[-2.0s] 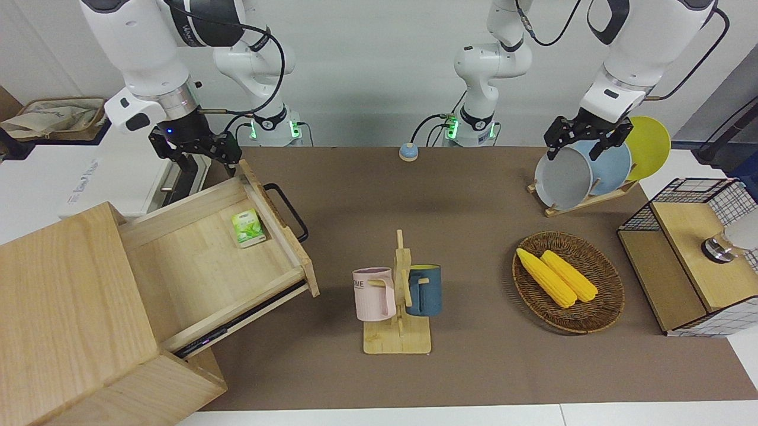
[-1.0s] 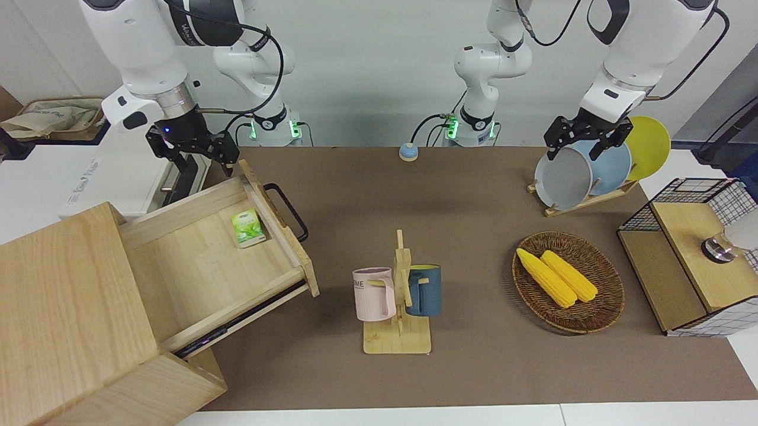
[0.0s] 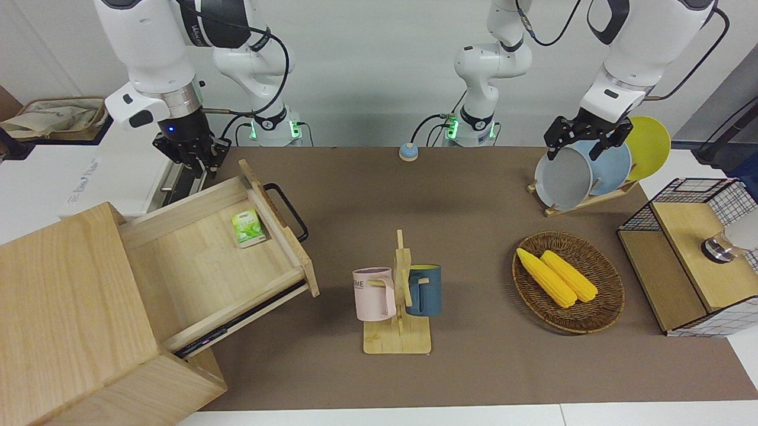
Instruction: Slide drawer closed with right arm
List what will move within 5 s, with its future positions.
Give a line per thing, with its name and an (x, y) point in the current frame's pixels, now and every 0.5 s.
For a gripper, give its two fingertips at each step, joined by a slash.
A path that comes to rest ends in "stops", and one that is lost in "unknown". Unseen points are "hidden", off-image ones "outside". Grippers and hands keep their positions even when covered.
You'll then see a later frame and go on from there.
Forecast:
wooden drawer with black handle: (213, 258) (213, 258) (213, 258) (213, 258) (213, 258) (213, 258) (213, 258) (213, 258) (210, 260) (198, 266) (184, 273)
small green packet: (248, 227) (248, 227) (248, 227) (248, 227) (248, 227) (248, 227) (248, 227) (248, 227) (244, 229) (231, 235) (216, 242)
robot's right gripper: (200, 174)/(214, 176) (205, 173)/(206, 173) (212, 156)/(212, 156) (254, 150)/(254, 150) (296, 154)/(296, 154) (323, 184)/(324, 184) (322, 203)/(322, 203) (318, 215)/(318, 215) (310, 225)/(310, 225) (300, 231)/(300, 231) (279, 241)/(280, 241)

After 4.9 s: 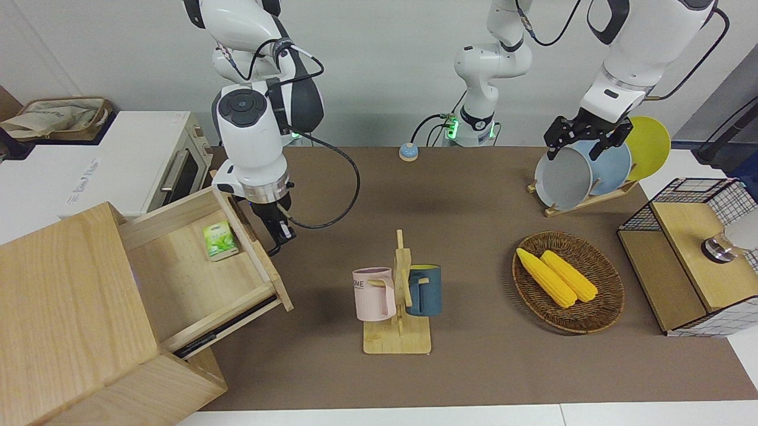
wooden drawer with black handle: (187, 271) (163, 283) (139, 295) (115, 307) (97, 316) stops
small green packet: (219, 240) (195, 252) (170, 264) (145, 275) hidden hidden hidden hidden hidden hidden hidden
robot's right gripper: (282, 240)/(282, 241) (261, 247)/(262, 247) (235, 253)/(235, 253) (207, 257)/(207, 258) (192, 262)/(193, 262) (193, 262)/(193, 262) (201, 264)/(201, 264) (255, 245)/(256, 245) (251, 212)/(252, 212) (231, 188)/(231, 188) (210, 174)/(210, 174)

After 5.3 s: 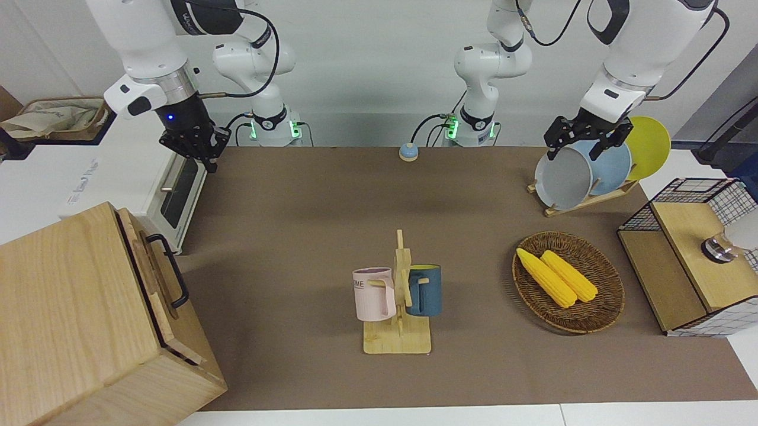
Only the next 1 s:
robot's right gripper: (212, 169)/(213, 169) (199, 168)/(225, 168) (191, 171)/(235, 170)

